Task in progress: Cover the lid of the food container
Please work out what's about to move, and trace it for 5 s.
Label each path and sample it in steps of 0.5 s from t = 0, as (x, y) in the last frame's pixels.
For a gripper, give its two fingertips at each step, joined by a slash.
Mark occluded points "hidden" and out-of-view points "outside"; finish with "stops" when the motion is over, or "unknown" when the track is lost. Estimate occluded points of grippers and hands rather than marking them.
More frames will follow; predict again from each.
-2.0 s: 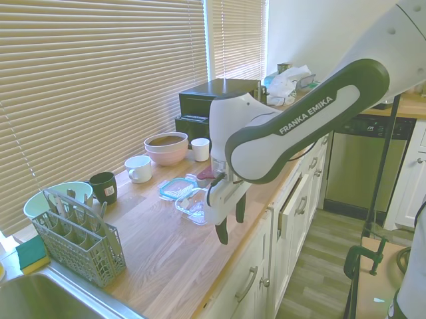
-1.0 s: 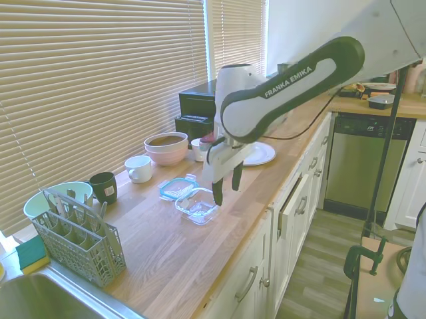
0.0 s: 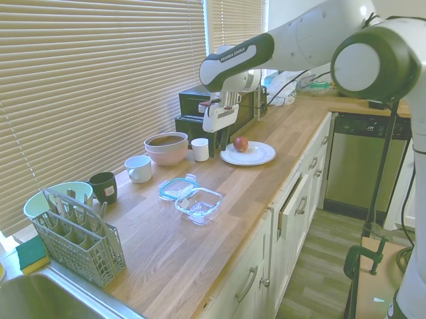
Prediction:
gripper: (224, 150)/(213, 156) (209, 156)/(199, 161) (201, 168)/(192, 173) (197, 176)/(187, 180) (196, 179)/(186, 182) (191, 179)/(180, 182) (190, 179)/(179, 182) (188, 181)/(182, 183) (185, 183)/(183, 183) (183, 183)/(183, 183) (183, 162)/(183, 162)

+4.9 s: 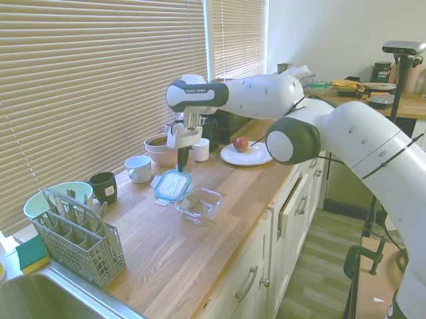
clear lid with teal rim: (172, 185) (182, 174) (193, 172) (207, 173) (216, 178) (211, 181) (203, 183) (196, 191) (193, 199) stops
gripper: (182, 169)/(182, 169) (187, 153)/(187, 153) (194, 151)/(194, 151) (212, 156)/(212, 156) (219, 163)/(219, 163) (212, 159)/(212, 159) (199, 169)/(199, 169) (187, 184)/(187, 184) (183, 205)/(183, 205) (183, 210)/(183, 210) (181, 211)/(181, 211)

